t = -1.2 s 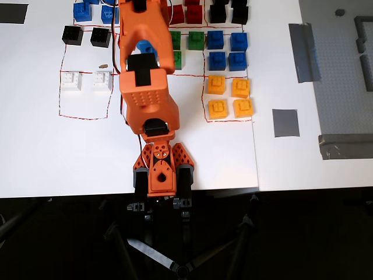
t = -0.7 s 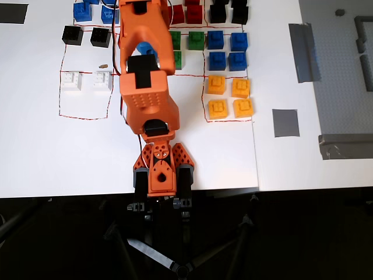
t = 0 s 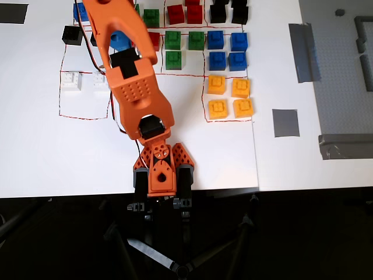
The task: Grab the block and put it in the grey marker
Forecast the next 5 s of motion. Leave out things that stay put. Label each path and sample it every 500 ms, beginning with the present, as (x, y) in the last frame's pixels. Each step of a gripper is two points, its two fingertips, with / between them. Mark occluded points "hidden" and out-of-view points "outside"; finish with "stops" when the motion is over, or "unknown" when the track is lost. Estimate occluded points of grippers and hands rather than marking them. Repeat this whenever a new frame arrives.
black block: (72, 36) (72, 36) hidden (72, 36) (72, 36) (72, 36) (72, 36) (72, 36) (71, 34) (101, 37) (143, 44)
orange robot gripper: (100, 32)/(122, 23) (64, 39)/(86, 25) (52, 38)/(74, 22) (55, 35)/(76, 20) (60, 38)/(81, 24) (62, 42)/(83, 28) (64, 44)/(82, 31) (65, 43)/(81, 32) (64, 40)/(79, 29) (93, 42)/(109, 34) (152, 47)/(170, 47)

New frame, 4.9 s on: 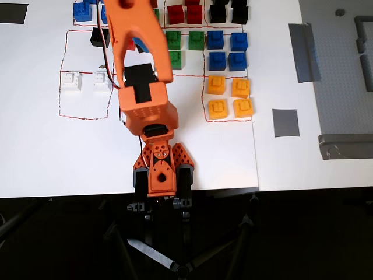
black block: (143, 44) hidden hidden hidden (288, 121) (292, 121) stops
orange robot gripper: (134, 45)/(152, 42) (225, 55)/(240, 65) (277, 89)/(286, 106) (281, 104)/(287, 121) (284, 111)/(290, 131) (291, 105)/(298, 128) (278, 78)/(292, 100) (221, 39)/(242, 51) (171, 22)/(195, 25) (155, 20)/(179, 21) (139, 17)/(163, 16)

